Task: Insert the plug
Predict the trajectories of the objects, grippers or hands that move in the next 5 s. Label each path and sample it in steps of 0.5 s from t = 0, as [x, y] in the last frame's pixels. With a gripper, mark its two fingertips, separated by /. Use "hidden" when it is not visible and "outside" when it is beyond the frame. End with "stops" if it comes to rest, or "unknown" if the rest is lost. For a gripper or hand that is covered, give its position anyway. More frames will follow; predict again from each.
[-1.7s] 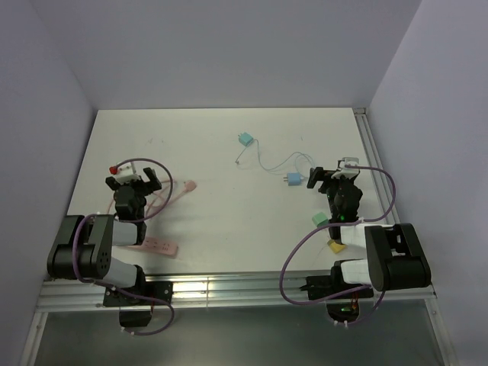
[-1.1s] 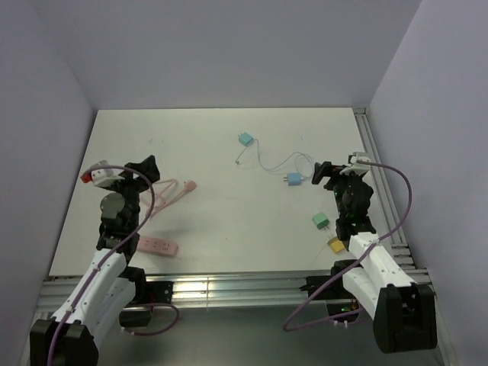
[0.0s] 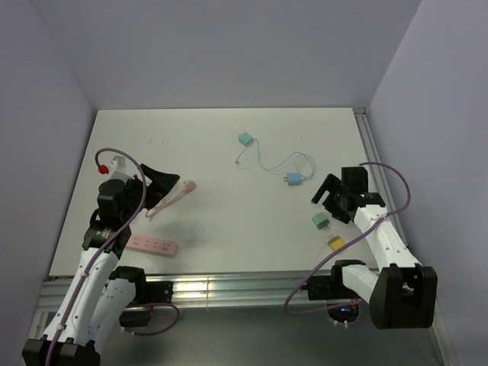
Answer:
green plug adapter: [320, 220] [320, 220] [320, 221] [295, 210] [257, 194] [231, 186] [219, 187] [216, 197] [222, 212] [229, 221] [227, 215]
robot's left gripper: [163, 189]/[177, 177] [174, 193]/[188, 183] [182, 193]/[196, 185] [180, 195]/[194, 189] [190, 196]/[200, 194] [208, 190]/[223, 191] [219, 190]/[223, 191] [212, 196]/[218, 197] [226, 218]/[230, 223] [231, 224]/[233, 229] [231, 228]/[233, 233]
robot's right gripper: [313, 201]/[331, 214] [306, 211]/[327, 221] [307, 217]/[328, 224] [302, 213]/[316, 218] [251, 182]/[260, 190] [222, 179]/[230, 189] [215, 186]/[224, 195] [222, 190]/[235, 191] [234, 212]/[234, 201] [232, 222]/[230, 215] [230, 226]/[228, 221]

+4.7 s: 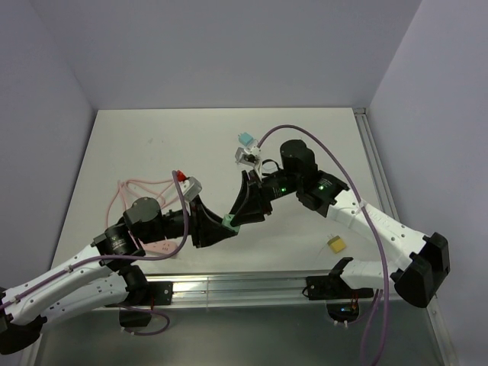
green plug adapter: [231, 223] [224, 211] [217, 199] [190, 213] [163, 231] hidden hidden hidden hidden hidden hidden
robot's left gripper: [231, 226]/[234, 231] [229, 228]/[232, 233] [169, 200]/[188, 198] [124, 208]/[147, 188] [93, 208]/[101, 186] stops
robot's right gripper: [230, 224]/[228, 218] [229, 226]/[227, 221] [220, 198]/[223, 193] [178, 221]/[182, 215] [157, 234]/[160, 228] [154, 244]/[157, 238] [159, 245]/[162, 238] [160, 248]/[163, 241] [159, 249]/[162, 242] [156, 248]/[159, 241] [161, 247]/[165, 240]

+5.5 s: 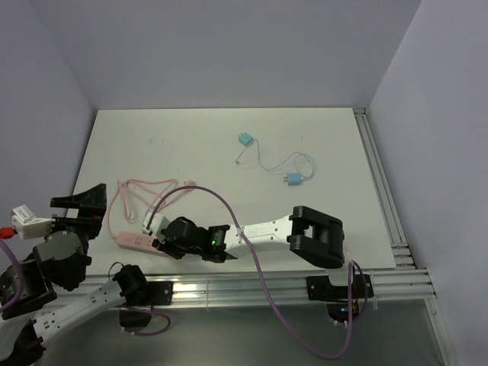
robot's left gripper: [94, 206]/[101, 185] [94, 207]/[101, 185] [94, 207]/[101, 185] [96, 207]/[103, 185] [99, 207]/[106, 185] [103, 207]/[111, 187] [104, 209]/[110, 189] [105, 209]/[112, 189] [101, 211]/[107, 192] [106, 208]/[114, 188] [109, 204]/[119, 184]
robot's right gripper: [162, 247]/[165, 241] [162, 248]/[165, 241] [161, 248]/[164, 241] [161, 249]/[164, 242] [161, 250]/[164, 243] [165, 252]/[168, 246] [164, 253]/[168, 247] [160, 255]/[164, 249] [161, 254]/[168, 247] [194, 259]/[206, 241] [177, 260]/[186, 239]

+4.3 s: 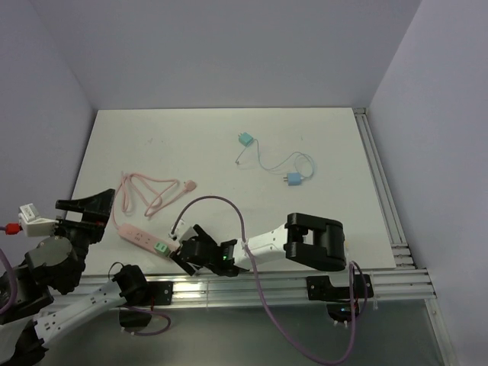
green plug adapter: [162, 249] [162, 249] hidden hidden hidden [217, 217] stops
pink power strip: [147, 241] [147, 241] [147, 241] [161, 233] [192, 215] [200, 211] stops
robot's left gripper: [103, 209]/[111, 190] [108, 205]/[117, 185] [109, 204]/[119, 185] [109, 202]/[120, 183] [115, 200]/[126, 182] [129, 195]/[145, 178] [144, 192]/[165, 177] [154, 191]/[177, 178] stops
robot's right gripper: [184, 260]/[198, 243] [189, 260]/[198, 240] [167, 259]/[176, 239] [173, 252]/[179, 242] [216, 228]/[222, 218] [228, 222]/[242, 208] [277, 178]/[300, 182] [323, 201]/[339, 218] [327, 230]/[340, 247] [331, 235]/[341, 246] [335, 237]/[338, 240]

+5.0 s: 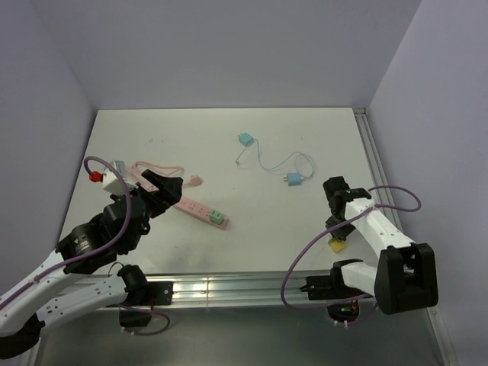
yellow plug adapter: [337, 244] [311, 224] [300, 216] [300, 216] [293, 214] [277, 206] [260, 198] [251, 203] [251, 210] [250, 215] [247, 212]
robot's left gripper: [157, 192]/[179, 179] [162, 191]/[184, 179] [163, 193]/[185, 181] [164, 193]/[186, 181] [165, 193]/[186, 181] [174, 194]/[191, 188] [197, 197]/[215, 198] [220, 202]/[237, 201] [232, 203]/[246, 203] [241, 213]/[251, 214] [241, 209]/[245, 209]
robot's right gripper: [335, 237]/[338, 240] [313, 214]/[314, 215] [279, 196]/[296, 202] [295, 210]/[312, 222] [294, 210]/[308, 220] [291, 207]/[303, 215] [260, 192]/[272, 195] [250, 211]/[259, 205] [244, 224]/[253, 213] [244, 224]/[253, 212] [247, 226]/[259, 213]

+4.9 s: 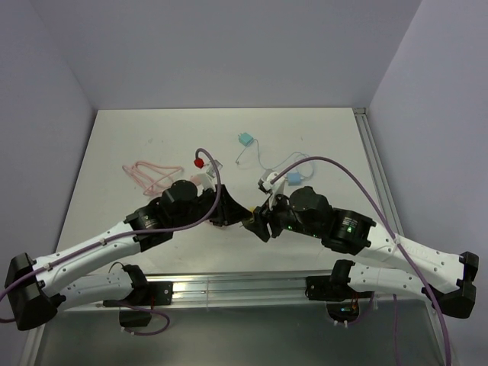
yellow plug adapter: [250, 215] [235, 200] [230, 197] [229, 199] [230, 202] [230, 204] [227, 201] [217, 198] [206, 202] hidden hidden
robot's left gripper: [246, 212]/[249, 213] [228, 193]/[232, 195] [222, 191]/[227, 196] [226, 195]/[230, 201] [228, 199]/[231, 206] [229, 202]/[232, 208] [222, 196]/[232, 213] [154, 180]/[176, 172] [131, 200]/[151, 181] [127, 202]/[145, 183] [126, 202]/[142, 183]
robot's right gripper: [245, 225]/[255, 212] [255, 210]/[275, 204] [238, 188]/[253, 193] [230, 189]/[241, 193] [228, 199]/[237, 201] [229, 203]/[236, 205] [226, 204]/[233, 205] [220, 187]/[230, 184] [202, 200]/[211, 192] [201, 209]/[208, 199] [203, 213]/[208, 203]

